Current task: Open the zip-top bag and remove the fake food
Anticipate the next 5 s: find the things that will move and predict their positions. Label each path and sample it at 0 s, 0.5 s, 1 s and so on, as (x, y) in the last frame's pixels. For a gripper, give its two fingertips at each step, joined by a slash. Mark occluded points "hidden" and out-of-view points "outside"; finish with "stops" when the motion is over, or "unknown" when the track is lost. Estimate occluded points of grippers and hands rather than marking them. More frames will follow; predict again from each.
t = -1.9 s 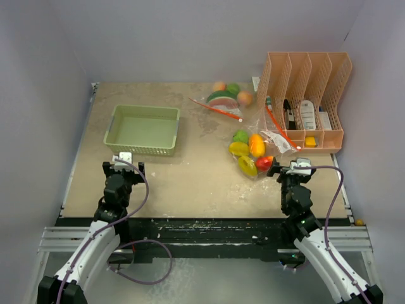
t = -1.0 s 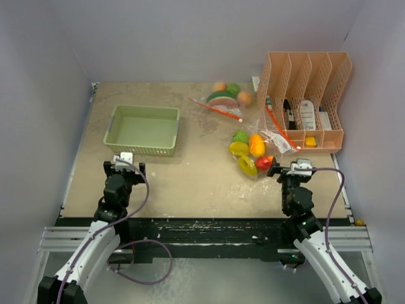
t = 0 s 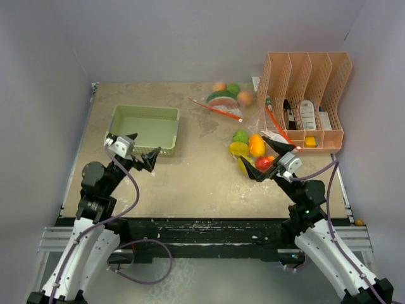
green plastic basket: (142, 130) (142, 130) (142, 130) (142, 130) (142, 130) (142, 130) (139, 129) (128, 127) (119, 125) stops
red fake mango: (265, 163) (265, 163) (265, 163) (265, 163) (265, 163) (265, 163) (265, 163) (265, 163) (265, 163) (265, 163) (255, 160)
robot's left gripper: (138, 134)/(159, 146) (162, 131)/(175, 142) (161, 122)/(175, 128) (166, 152)/(178, 146) (160, 121)/(168, 119) (169, 131)/(179, 132) (171, 136)/(172, 136) (160, 131)/(162, 131) (150, 127)/(155, 128) (142, 116)/(166, 116) (141, 119)/(164, 117)
robot's right gripper: (241, 155)/(261, 136) (260, 114)/(285, 112) (264, 123)/(288, 127) (263, 138)/(282, 146) (254, 149)/(270, 155) (254, 148)/(270, 152) (255, 151)/(270, 155) (256, 154)/(271, 158) (256, 156)/(271, 160) (267, 150)/(287, 159) (278, 147)/(287, 151)

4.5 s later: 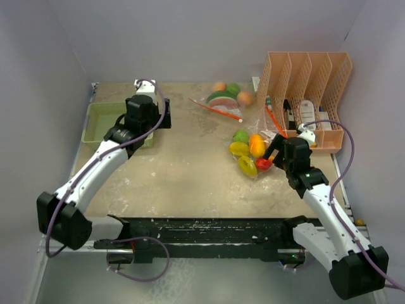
clear zip-top bag with orange zipper: (261, 146) (252, 145) (244, 144) (237, 145) (236, 150) (237, 155) (241, 162) (243, 166) (245, 161) (252, 156) (258, 150)
red fake mango: (265, 163) (254, 160) (244, 156) (235, 154) (228, 158) (223, 163) (228, 170) (231, 175) (230, 172) (240, 175) hidden
orange fake papaya: (257, 146) (248, 145) (240, 144) (233, 144) (232, 146) (233, 149) (238, 156) (242, 160) (241, 156) (249, 159) (254, 154)
green fake fruit: (240, 137) hidden hidden hidden hidden (239, 137) (241, 141) (242, 144) (242, 142) (253, 148) (258, 145)
yellow fake starfruit: (239, 149) hidden hidden hidden hidden (227, 145) (229, 147) (230, 148) (229, 147) hidden hidden
yellow fake starfruit: (247, 166) (242, 165) (238, 164) (232, 163) (223, 164) (216, 164) (219, 165) (221, 165) (221, 165) hidden hidden
robot's left gripper: (143, 115)/(166, 116) (141, 120)/(165, 118) (153, 127)/(171, 125) (159, 126)/(179, 126) (161, 134)/(181, 133) (184, 139)/(200, 140) (185, 139)/(201, 140) (185, 142)/(201, 143) (190, 145)/(206, 147) (217, 153)/(234, 168) (237, 163)/(253, 183)
robot's right gripper: (267, 150)/(287, 159) (279, 147)/(286, 150) (273, 137)/(273, 137) (217, 139)/(219, 139) (205, 139)/(222, 134) (227, 129)/(245, 129) (259, 139)/(275, 150) (255, 158)/(267, 170) (261, 155)/(262, 155) (263, 136)/(263, 136) (260, 134)/(260, 134)

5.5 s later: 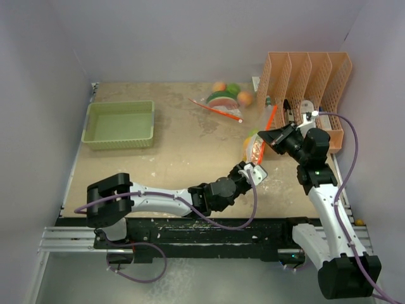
clear zip-top bag with orange zipper: (258, 146) (255, 151) (219, 154) (227, 165) (223, 163) (218, 161) (215, 153) (208, 148) (200, 144) (195, 140) (193, 139)
red fake mango: hidden (244, 179) (211, 177) (218, 187) (211, 183) (204, 179) (195, 165) (186, 159) (176, 153) (169, 149) (165, 148)
orange fake papaya: (252, 149) (251, 166) (218, 164) (229, 171) (224, 168) (219, 166) (216, 160) (208, 155) (201, 150) (194, 147) (191, 146)
green fake fruit: (255, 137) (258, 146) hidden (238, 166) (234, 166) (230, 165) (229, 163) (222, 159) (215, 156) (210, 153) (207, 153)
yellow fake starfruit: hidden hidden hidden hidden hidden (221, 175) (214, 168) (207, 164) (201, 160) (195, 157) (193, 156)
yellow fake starfruit: hidden hidden (206, 181) (219, 191) (212, 187) (205, 184) (197, 168) (190, 163) (182, 157) (176, 154) (174, 153)
robot's left gripper: (251, 163)/(257, 169) (249, 158)/(249, 158) (228, 146)/(228, 146) (224, 155)/(224, 155) (219, 149)/(219, 149) (218, 149)/(218, 149) (216, 147)/(216, 147) (214, 145)/(214, 145) (189, 131)/(189, 131) (166, 118)/(166, 118) (163, 117)/(163, 117)
robot's right gripper: (259, 132)/(259, 132) (257, 131)/(262, 136) (258, 127)/(259, 127) (234, 132)/(237, 127) (215, 140)/(216, 130) (209, 139)/(209, 137) (209, 139)/(209, 136) (210, 137)/(210, 137) (218, 132)/(218, 132) (236, 124)/(236, 124) (239, 124)/(239, 124)

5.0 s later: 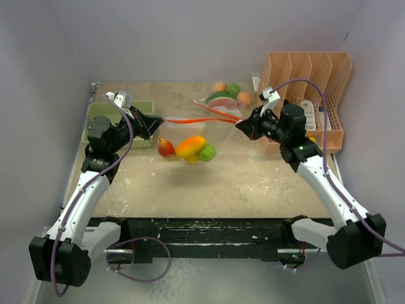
clear zip-top bag with orange zipper: (193, 139) (199, 118) (206, 148) (210, 155) (213, 168) (213, 166) (213, 166) (213, 165) (212, 165) (210, 163) (209, 162)
red fake mango: (165, 148) (174, 132) (185, 162) (188, 164) (189, 170) (189, 169) (189, 169) (189, 168) stops
orange fake papaya: (190, 146) (195, 124) (202, 154) (204, 154) stops
green fake fruit: (207, 153) (212, 122) (210, 138) (212, 140) stops
yellow fake starfruit: (192, 156) (199, 131) (196, 139) (199, 140) stops
yellow fake starfruit: (173, 153) hidden (187, 148) (187, 148) hidden (186, 155) stops
robot's left gripper: (163, 117)/(163, 117) (168, 115)/(168, 115) (195, 153)/(195, 153) (188, 150)/(198, 157) (219, 150)/(232, 162) (231, 170)/(244, 185) (228, 169)/(237, 179) (228, 169)/(239, 183) (230, 175)/(233, 178) (230, 171)/(230, 171) (230, 167)/(230, 167)
robot's right gripper: (239, 123)/(239, 123) (233, 98)/(233, 98) (238, 127)/(248, 124) (240, 153)/(240, 153) (239, 157)/(245, 158) (259, 156)/(269, 162) (265, 156)/(275, 163) (265, 156)/(275, 163) (266, 156)/(275, 162) (263, 155)/(270, 161) (250, 156)/(252, 157)

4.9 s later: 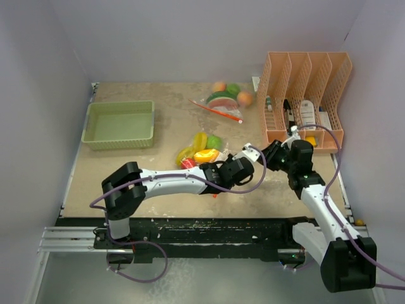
clear zip-top bag with orange zipper: (209, 162) (209, 159) (211, 159) (214, 159) (217, 159) (221, 158) (227, 156) stops
red fake mango: (189, 165) hidden hidden hidden (199, 166) hidden hidden hidden hidden hidden (213, 167)
orange fake papaya: (206, 156) (207, 154) (208, 153) (211, 153) (213, 154) (216, 153) (219, 153) (220, 153) stops
green fake fruit: (214, 143) (213, 141) (213, 141) (215, 141) (217, 141) (220, 140) (223, 140) stops
yellow fake starfruit: (200, 141) (200, 141) (200, 141) (201, 141) (203, 142) (207, 141) (211, 141) stops
yellow fake starfruit: (186, 155) (186, 154) (187, 154) (189, 155) (191, 157) (194, 157) (198, 155) (199, 155) (200, 156) (201, 158) (202, 160)
robot's left gripper: (230, 168)/(230, 168) (233, 159)/(233, 159) (237, 159)/(237, 159) (234, 155)/(249, 166) (240, 171)/(241, 172) (238, 167)/(238, 167) (240, 158)/(240, 158) (242, 157)/(242, 157) (244, 157)/(244, 157) (232, 152)/(252, 165) (190, 141)/(210, 143)
robot's right gripper: (253, 155)/(256, 156) (241, 158)/(246, 160) (237, 161)/(237, 162) (239, 158)/(239, 158) (242, 157)/(242, 157) (246, 159)/(246, 159) (252, 163)/(255, 164) (253, 153)/(253, 153) (234, 154)/(234, 154) (231, 155)/(231, 155) (231, 157)/(231, 157)

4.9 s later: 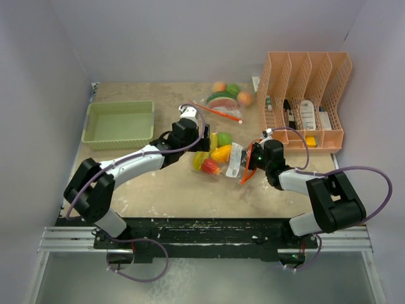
clear zip-top bag with orange zipper: (226, 158) (227, 156) (228, 157) (224, 161) (221, 162) (219, 163) (218, 163) (219, 164) (222, 166) stops
red fake mango: (211, 167) (224, 167) (230, 170) (227, 174) (228, 175) (232, 178) (236, 180) (236, 173) (235, 155) (227, 145) (220, 146)
yellow fake starfruit: (211, 141) (211, 143) (212, 144) (212, 144) (210, 144) (209, 146) (209, 147) stops
yellow fake starfruit: (201, 160) (210, 163) (213, 166) (210, 168) (207, 168) (206, 169) stops
robot's left gripper: (190, 140)/(210, 142) (202, 151)/(210, 152) (208, 153)/(208, 153) (207, 147)/(207, 147) (205, 147)/(205, 147) (203, 150)/(203, 150) (202, 149)/(202, 149) (199, 149)/(199, 149) (192, 150)/(204, 148) (186, 135)/(203, 135) (192, 149)/(207, 149)
robot's right gripper: (231, 157)/(231, 157) (232, 159)/(232, 159) (231, 159)/(234, 161) (224, 168)/(235, 168) (220, 172)/(229, 170) (221, 177)/(230, 175) (222, 180)/(231, 179) (232, 171)/(242, 170) (235, 149)/(247, 148) (220, 145)/(230, 145) (210, 149)/(220, 150)

